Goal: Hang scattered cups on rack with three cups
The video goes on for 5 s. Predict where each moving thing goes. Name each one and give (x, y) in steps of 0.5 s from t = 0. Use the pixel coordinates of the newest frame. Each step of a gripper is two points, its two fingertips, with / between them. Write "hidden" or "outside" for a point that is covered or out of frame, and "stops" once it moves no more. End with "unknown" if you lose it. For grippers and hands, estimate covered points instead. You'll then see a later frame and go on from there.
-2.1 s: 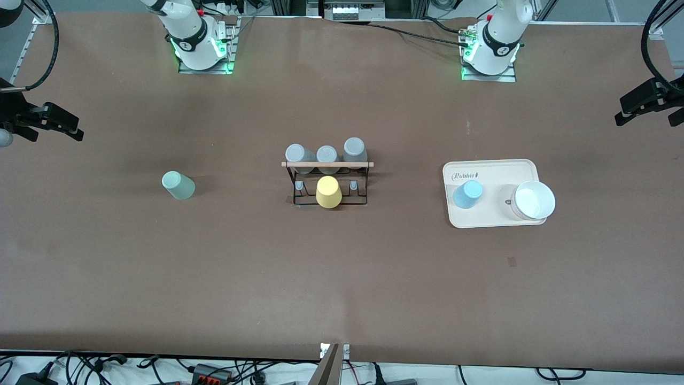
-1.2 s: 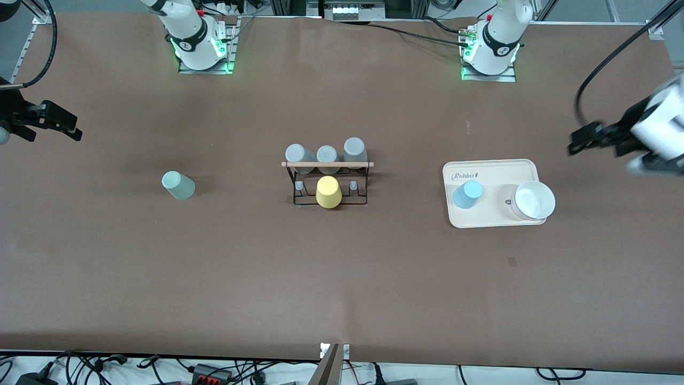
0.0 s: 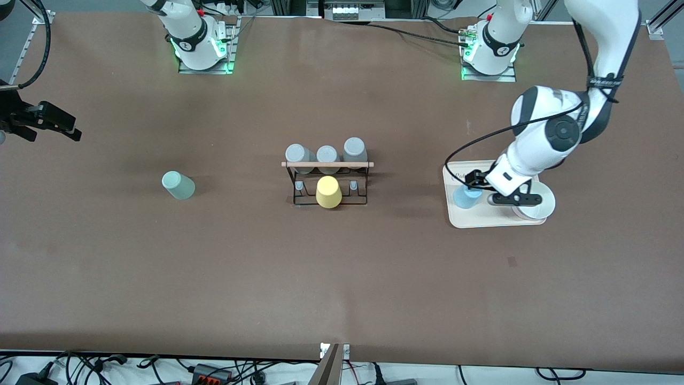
light blue cup: (467, 195) (467, 195) (467, 195) (474, 203) (441, 197) (394, 189) (360, 186) (354, 187) (354, 188) (353, 189) (354, 195)
robot's left gripper: (469, 187)/(498, 187) (457, 189)/(484, 189) (461, 190)/(481, 189) (467, 198)/(487, 196) (438, 194)/(459, 189) (378, 180)/(399, 172) (349, 180)/(370, 172) (345, 179)/(364, 171) (343, 181)/(362, 173) stops
robot's right gripper: (36, 137)/(77, 137) (32, 136)/(75, 137) (34, 135)/(76, 136) (35, 136)/(78, 136) (41, 140)/(83, 140) (48, 144)/(89, 143) stops

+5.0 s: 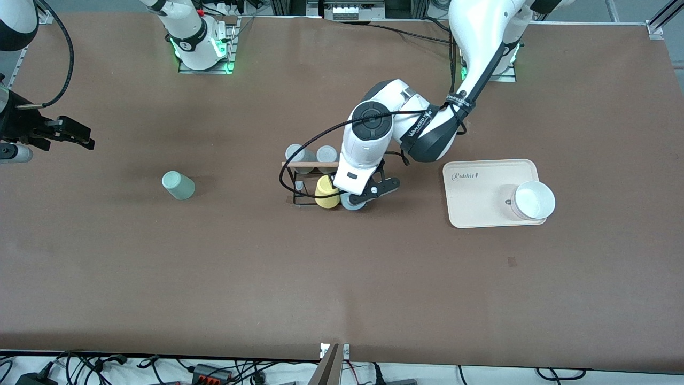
robot's left gripper: (341, 185)/(364, 176) (343, 183)/(366, 174) (351, 179)/(374, 170) (414, 195)/(444, 184) (493, 197)/(530, 186) (551, 172)/(593, 169) (599, 136)/(644, 136) (600, 131)/(645, 131) (603, 125)/(650, 126) (606, 128)/(654, 129) (608, 127)/(656, 128)
robot's right gripper: (50, 146)/(91, 146) (53, 147)/(94, 146) (53, 147)/(94, 146) (55, 148)/(96, 147) (80, 158)/(118, 157) (118, 181)/(151, 179) (143, 180)/(173, 180) (155, 182)/(183, 182) (156, 183)/(184, 183) (162, 185)/(182, 185) (156, 194)/(178, 193)

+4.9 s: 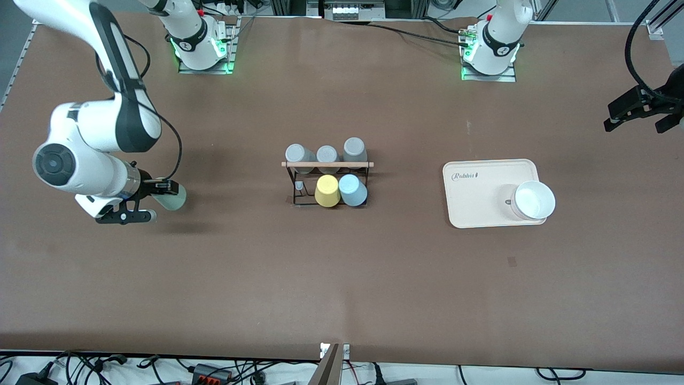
mint green cup: (168, 195) (229, 196) (280, 188) (298, 188) stops
robot's right gripper: (152, 192)/(173, 192) (215, 189)/(237, 192) (269, 180)/(291, 184) (284, 178)/(306, 183) (285, 182)/(306, 187) (290, 183)/(311, 189) (292, 182)/(313, 187) (283, 187)/(303, 194) (284, 187)/(305, 194) (290, 185)/(310, 191) (278, 183)/(308, 193)

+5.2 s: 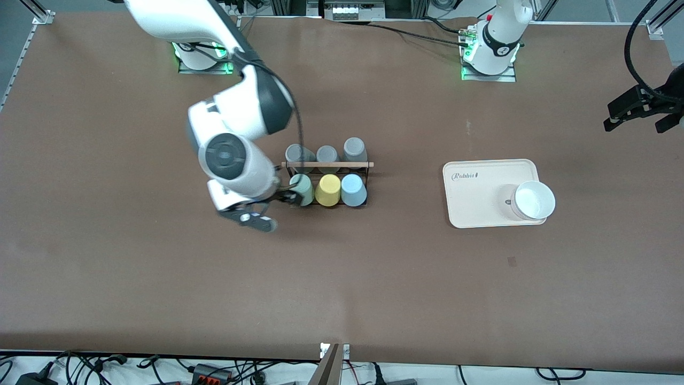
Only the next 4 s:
robot's right gripper: (261, 189)/(292, 201) (159, 213)/(196, 221) (97, 216)/(137, 221) (18, 191)/(59, 197) (7, 189)/(54, 190) (23, 173)/(67, 173) (33, 155)/(77, 156) (37, 151)/(79, 151) (36, 147)/(79, 148)

